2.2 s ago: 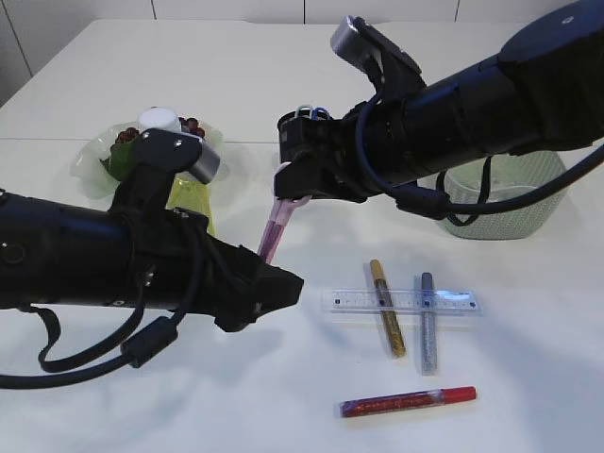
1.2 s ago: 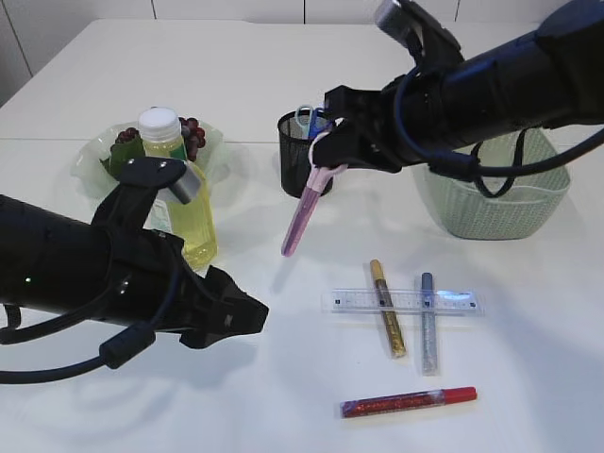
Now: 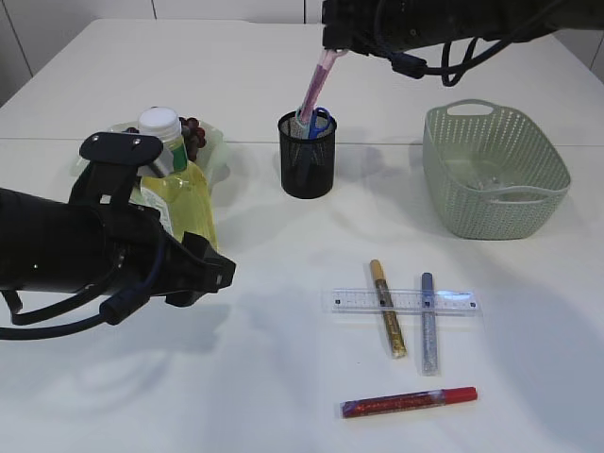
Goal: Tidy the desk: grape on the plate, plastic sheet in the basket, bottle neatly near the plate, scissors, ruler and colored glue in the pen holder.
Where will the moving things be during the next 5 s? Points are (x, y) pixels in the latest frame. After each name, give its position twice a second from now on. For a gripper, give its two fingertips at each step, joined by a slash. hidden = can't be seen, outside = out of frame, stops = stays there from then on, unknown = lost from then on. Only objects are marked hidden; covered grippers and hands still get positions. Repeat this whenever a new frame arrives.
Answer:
pink scissors: (323, 70) (319, 97) (308, 136) (300, 151) stops
robot's left gripper: (194, 264)/(227, 271) (194, 264)/(227, 271) (194, 263)/(226, 271) (196, 255)/(223, 277) (185, 236)/(207, 266) (159, 206)/(176, 241) (144, 194)/(155, 224) (119, 201)/(125, 225) (58, 247)/(66, 269) (69, 286)/(81, 307) (24, 303)/(43, 322)
robot's right gripper: (331, 40)/(334, 40) (325, 70)/(328, 70) (312, 82)/(338, 82) (332, 103)/(362, 102) (374, 114)/(409, 114) (430, 107)/(471, 101) (463, 167)/(506, 159) (469, 167)/(512, 160) (461, 167)/(505, 161) (470, 174)/(515, 168) (498, 225)/(545, 218)

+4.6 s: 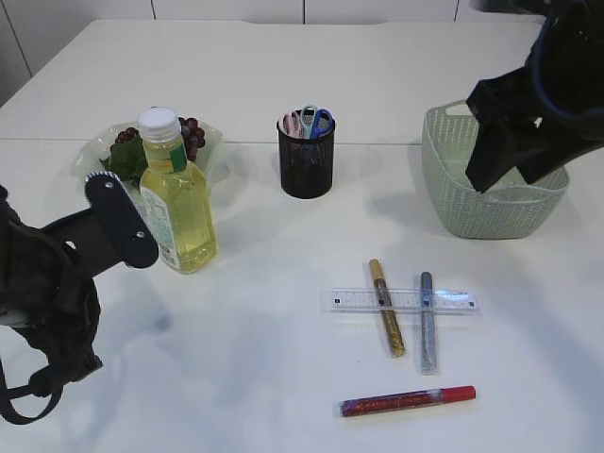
robot's left gripper: (65, 288)/(78, 309) (11, 311)/(30, 330) (10, 339)/(31, 356) (38, 343)/(61, 358) (40, 348)/(64, 362) (29, 356)/(52, 370) (32, 354)/(55, 368) stops
robot's right gripper: (478, 184)/(523, 178) (490, 229)/(537, 221) (451, 266)/(481, 237) (405, 266)/(416, 230) (386, 280)/(385, 241) (357, 294)/(357, 259) (361, 317)/(359, 283) (355, 314)/(353, 280) (354, 317)/(353, 283) (354, 319)/(352, 285) (353, 316)/(352, 294)

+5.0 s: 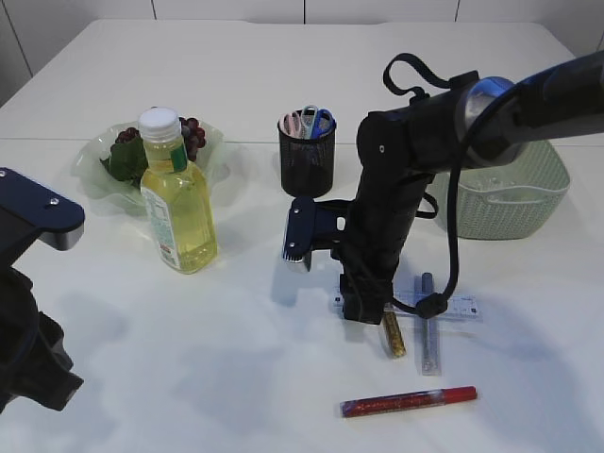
clear plastic ruler: (406, 305) (390, 237) (375, 168) (355, 128) (335, 96) (315, 72) (303, 91) (301, 138) stops
gold glitter glue pen: (387, 309) (381, 309) (375, 309) stops
robot's left gripper: (33, 353)/(56, 367) (33, 353)/(56, 367) (33, 352)/(56, 367) (25, 361)/(48, 376) (21, 365)/(44, 380) (20, 366)/(43, 381) (20, 366)/(43, 381) (21, 369)/(45, 384) (21, 369)/(45, 384) (15, 376)/(39, 391) (16, 377)/(39, 391)
robot's right gripper: (353, 315)/(352, 293) (345, 279)/(344, 257) (333, 164)/(343, 148) (320, 53)/(336, 43) (304, 22)/(319, 11) (290, 19)/(303, 9) (280, 42)/(294, 32) (279, 60)/(300, 47) (305, 70)/(328, 62) (384, 78)/(414, 78) (463, 148)/(504, 148)

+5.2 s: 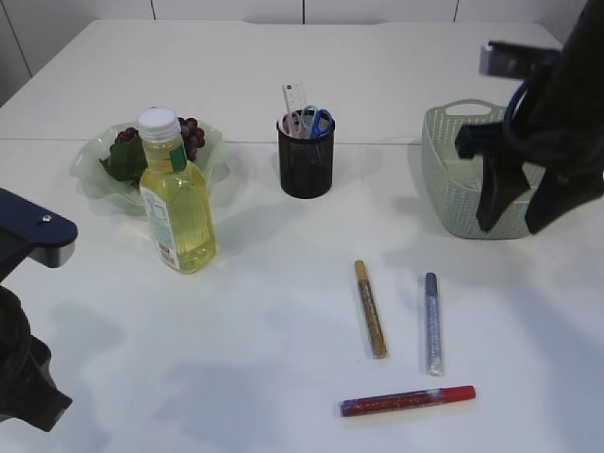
silver glitter glue pen: (434, 325) (434, 325) (434, 325) (434, 325) (432, 323) (428, 322) (413, 287) (362, 148) (338, 57) (320, 72) (306, 98)
robot's left gripper: (16, 378)/(40, 393) (20, 386)/(44, 400) (22, 390)/(46, 403) (23, 392)/(48, 405) (23, 393)/(48, 406) (36, 386)/(61, 399) (37, 386)/(62, 399) (38, 385)/(63, 398) (38, 386)/(62, 398) (28, 399)/(53, 413) (25, 397)/(50, 410)
robot's right gripper: (481, 217)/(525, 220) (428, 273)/(471, 275) (418, 308)/(457, 310) (416, 325)/(454, 327) (423, 323)/(439, 324) (422, 324)/(435, 324) (412, 312)/(419, 312) (360, 138)/(366, 139) (326, 56)/(331, 57) (305, 66)/(309, 65) (301, 93)/(311, 88)

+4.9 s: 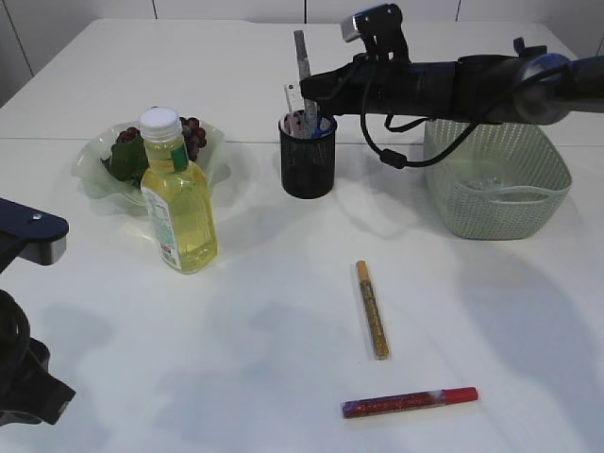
silver glitter glue pen: (307, 84) (303, 141) (302, 152) stops
gold glitter glue pen: (372, 310) (372, 310) (372, 310) (372, 310) (372, 310) (372, 310) (372, 310) (372, 310) (369, 308) (349, 248) (323, 113)
robot's right gripper: (304, 88)/(309, 86) (296, 78)/(320, 70) (362, 24)/(390, 22) (408, 101)/(440, 102) (388, 235)/(424, 230) (362, 279)/(397, 275) (354, 304)/(387, 300) (350, 310)/(382, 307) (362, 317)/(372, 316) (345, 267)/(353, 267) (316, 120)/(322, 122)

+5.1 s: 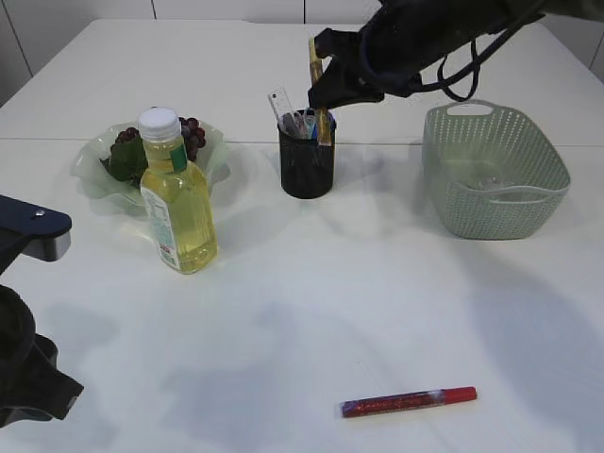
gold glitter glue pen: (319, 92) (302, 51) (300, 79) (308, 149) stops
robot's left gripper: (35, 396)/(60, 408) (33, 392)/(58, 405) (31, 388)/(56, 402) (29, 390)/(53, 403) (16, 399)/(41, 413) (18, 395)/(43, 410) (29, 385)/(53, 399) (36, 380)/(60, 393) stops
robot's right gripper: (313, 105)/(319, 107) (299, 64)/(305, 63) (296, 92)/(301, 90) (289, 94)/(309, 89) (363, 101)/(390, 97) (390, 151)/(425, 146) (404, 307)/(446, 300) (390, 346)/(438, 356) (429, 386)/(473, 419) (420, 373)/(446, 417) (388, 384)/(408, 426)

